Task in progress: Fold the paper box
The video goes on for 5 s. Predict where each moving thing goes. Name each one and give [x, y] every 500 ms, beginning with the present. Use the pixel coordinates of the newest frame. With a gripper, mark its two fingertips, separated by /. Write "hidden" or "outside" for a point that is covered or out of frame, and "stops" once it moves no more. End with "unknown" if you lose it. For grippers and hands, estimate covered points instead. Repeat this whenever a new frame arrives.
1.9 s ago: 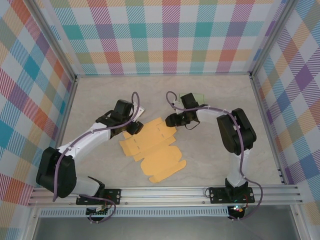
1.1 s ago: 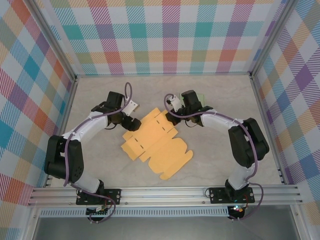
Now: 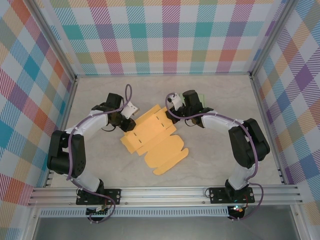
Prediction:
orange paper box: [154, 139] [155, 136] [157, 133] [158, 131] [156, 130] [157, 131] [160, 131] [161, 131] stops
robot's left gripper: [132, 125]/[134, 126] [135, 122]/[135, 122] [138, 119]/[138, 119] [141, 116]/[141, 116] [143, 113]/[143, 113] [144, 113]/[144, 113] [148, 116]/[148, 116] [149, 114]/[149, 115] stops
robot's right gripper: [165, 113]/[166, 113] [167, 113]/[170, 112] [181, 105]/[187, 106] [169, 95]/[176, 97] [164, 103]/[170, 106] [162, 106]/[166, 108] [165, 111]/[170, 114] [181, 121]/[187, 123] [181, 125]/[186, 127] [178, 121]/[182, 123] [176, 120]/[181, 123]

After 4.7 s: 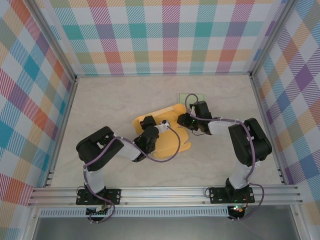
orange paper box: [162, 130] [163, 130] [164, 131] [167, 131] [169, 133] stops
robot's left gripper: [150, 115]/[151, 116] [152, 115]/[152, 115] [152, 115]/[153, 115] [155, 114]/[155, 114] [159, 117]/[159, 117] [159, 117]/[159, 117] [159, 117]/[159, 117] [159, 117]/[159, 117] [159, 117]/[159, 117] [160, 117]/[160, 117] [153, 105]/[162, 113]
robot's right gripper: [178, 121]/[182, 122] [176, 119]/[181, 121] [174, 121]/[177, 123] [194, 111]/[198, 113] [200, 110]/[203, 113] [190, 112]/[192, 114] [186, 118]/[189, 120] [183, 124]/[187, 126] [179, 126]/[184, 127] [179, 120]/[184, 120] [181, 118]/[182, 118]

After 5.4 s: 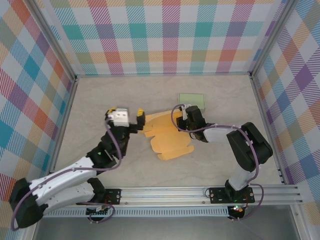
orange paper box: [166, 134] [166, 134] [166, 134] [165, 135] [163, 134] [162, 133] [162, 133] [162, 134] [162, 135] [161, 136] [159, 136]
robot's left gripper: [117, 108]/[139, 109] [112, 120]/[130, 116] [123, 123]/[140, 119] [127, 125]/[143, 121] [132, 123]/[148, 118] [119, 138]/[131, 131] [135, 144]/[145, 139] [139, 135]/[150, 130] [139, 135]/[150, 130] [147, 128]/[156, 125] [147, 128]/[156, 126]
robot's right gripper: [178, 119]/[179, 119] [177, 119]/[178, 118] [177, 119]/[178, 119] [175, 119]/[176, 119] [174, 120]/[175, 120] [174, 120]/[175, 120] [174, 120]/[175, 120] [173, 121]/[174, 121] [172, 121]/[173, 121] [169, 123]/[170, 123] [169, 124]/[170, 123]

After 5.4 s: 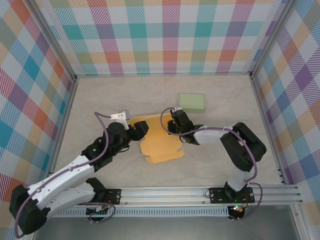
robot's left gripper: [137, 124]/[146, 122] [107, 122]/[116, 118] [110, 125]/[117, 121] [122, 124]/[128, 121] [133, 127]/[137, 126] [139, 128]/[142, 127] [138, 126]/[145, 126] [138, 126]/[144, 126] [137, 127]/[145, 128] [136, 130]/[143, 131] [137, 129]/[145, 130]

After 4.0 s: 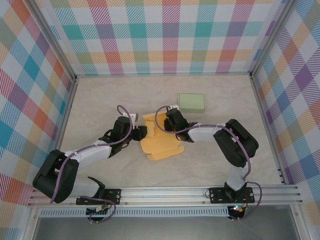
orange paper box: [161, 134] [158, 134] [155, 134] [152, 134] [148, 133] [143, 133] [143, 133] [142, 133] [143, 136] [154, 142] [158, 142]
robot's left gripper: [137, 127]/[145, 128] [136, 130]/[143, 131] [137, 129]/[145, 130] [135, 125]/[138, 125] [131, 124]/[131, 124] [127, 124]/[129, 123] [124, 124]/[126, 123] [121, 126]/[130, 122] [119, 124]/[135, 116] [111, 126]/[128, 117] [110, 127]/[127, 118]
robot's right gripper: [168, 121]/[169, 120] [168, 121]/[169, 120] [168, 121]/[169, 120] [164, 121]/[165, 121] [159, 122]/[159, 122] [156, 122]/[157, 122] [155, 123]/[156, 123] [154, 123]/[155, 123] [156, 124]/[157, 124] [165, 133]/[165, 133] [168, 132]/[168, 131]

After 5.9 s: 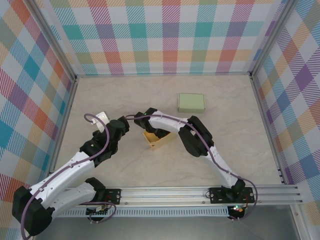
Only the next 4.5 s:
orange paper box: [158, 134] [156, 135] [153, 135] [153, 135] [153, 135] [155, 137] [160, 135] [164, 130] stops
robot's left gripper: [103, 128]/[120, 119] [103, 128]/[121, 119] [105, 128]/[122, 120] [105, 128]/[120, 123] [118, 126]/[129, 123] [122, 133]/[132, 130] [132, 146]/[143, 144] [145, 145]/[156, 144] [124, 127]/[135, 124] [138, 130]/[146, 128]
robot's right gripper: [172, 131]/[172, 130] [171, 130]/[177, 125] [161, 131]/[174, 123] [153, 117]/[170, 109] [181, 122]/[201, 122] [174, 148]/[184, 151] [169, 135]/[177, 139] [181, 116]/[190, 120] [190, 133]/[203, 138] [171, 143]/[182, 147]

